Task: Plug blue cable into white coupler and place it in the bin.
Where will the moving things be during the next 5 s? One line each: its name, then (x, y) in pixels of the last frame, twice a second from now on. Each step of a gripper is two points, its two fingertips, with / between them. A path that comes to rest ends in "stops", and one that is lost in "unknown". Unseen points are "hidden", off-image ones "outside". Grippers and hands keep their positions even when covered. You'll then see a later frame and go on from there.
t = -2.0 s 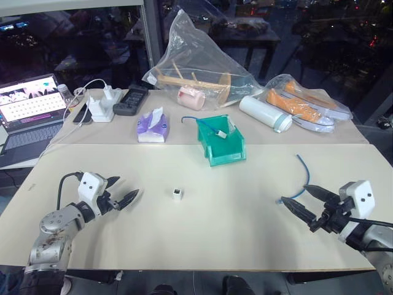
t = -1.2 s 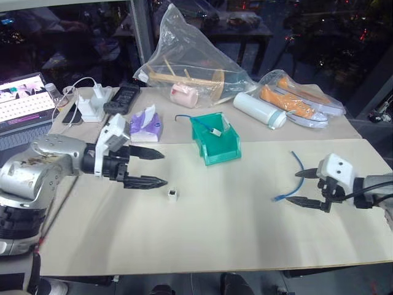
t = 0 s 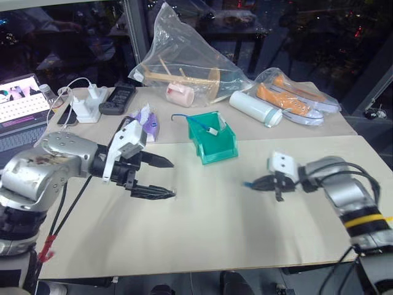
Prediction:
blue cable: (268, 175) (252, 176) (257, 183) (261, 183) (263, 185) (266, 188) (267, 181) (272, 165) (277, 148) (280, 145) (282, 144)
left gripper: (174, 166)/(176, 195) (197, 143)/(200, 171) (224, 148)/(223, 174) (233, 166)/(231, 187) (235, 177)/(234, 191) (235, 184)/(236, 189) (234, 181)/(235, 185) (238, 169)/(238, 174) (241, 158)/(241, 163) (243, 157)/(243, 161) (234, 159)/(236, 165)
right gripper: (252, 183)/(251, 187) (233, 179)/(232, 184) (239, 173)/(233, 189) (246, 177)/(237, 192) (252, 177)/(242, 192) (254, 177)/(243, 192) (253, 173)/(244, 186) (250, 163)/(243, 173) (246, 154)/(243, 160) (245, 149)/(244, 152) (249, 150)/(249, 153)

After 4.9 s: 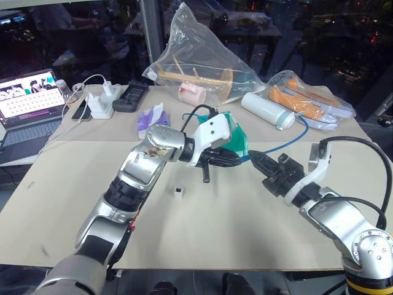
blue cable: (282, 145) (283, 139) (283, 132) (285, 129) (284, 127) (282, 126) (285, 126) (268, 156) (255, 175) (252, 178) (247, 182)
white coupler: (179, 192) (178, 193) (177, 193) (175, 194) (178, 193) (179, 192) (179, 192) (203, 199) (216, 202) stops
left gripper: (240, 157)/(241, 163) (207, 163)/(213, 174) (175, 170)/(185, 185) (155, 183)/(170, 199) (160, 192)/(181, 202) (170, 191)/(192, 197) (178, 190)/(187, 194) (205, 197)/(210, 204) (218, 201)/(223, 209) stops
right gripper: (249, 151)/(249, 154) (250, 145)/(249, 149) (250, 140)/(250, 144) (252, 137)/(252, 141) (251, 134)/(251, 138) (249, 134)/(249, 138) (251, 135)/(251, 138) (239, 165)/(239, 169) (228, 185)/(228, 189) (225, 189)/(225, 192) (222, 193)/(222, 197)

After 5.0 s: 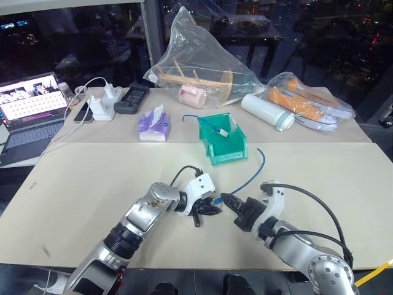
blue cable: (247, 182) (254, 176) (253, 176) (252, 176) (251, 175) (249, 171) (245, 167) (245, 166) (249, 171) (251, 175) (242, 169)

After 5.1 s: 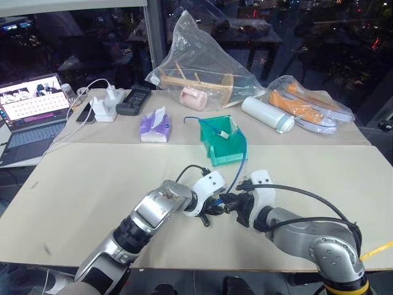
blue cable: (240, 168) (244, 162) (246, 157) (240, 154) (237, 159) stops
right gripper: (220, 194)/(221, 199) (227, 189)/(228, 195) (232, 186)/(233, 191) (227, 184)/(228, 190) (227, 188)/(228, 193) (228, 189)/(229, 194) stops

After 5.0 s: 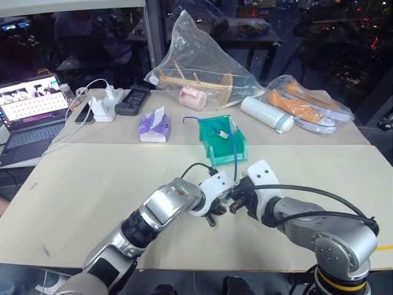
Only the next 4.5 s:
blue cable: (236, 161) (238, 165) (242, 167) (235, 165) (230, 164) (233, 166) (233, 166) (274, 123) (242, 111) (225, 127)
white coupler: (223, 203) (222, 203) (220, 203) (220, 203) (221, 204) (220, 205) (218, 206) (238, 156) (225, 146) (221, 149)
left gripper: (223, 202)/(227, 211) (221, 202)/(225, 211) (220, 202)/(223, 211) (219, 202)/(222, 211) (220, 202)/(224, 211) (219, 202)/(224, 212) (217, 200)/(226, 215) (189, 195)/(202, 216) (164, 163)/(182, 175) (160, 153)/(179, 163)
right gripper: (230, 191)/(231, 195) (229, 192)/(230, 197) (228, 193)/(229, 198) (226, 192)/(227, 197) (224, 193)/(226, 198) (223, 193)/(224, 198) (221, 193)/(223, 198) (251, 141)/(251, 145) (230, 128)/(231, 132) (260, 117)/(262, 123)

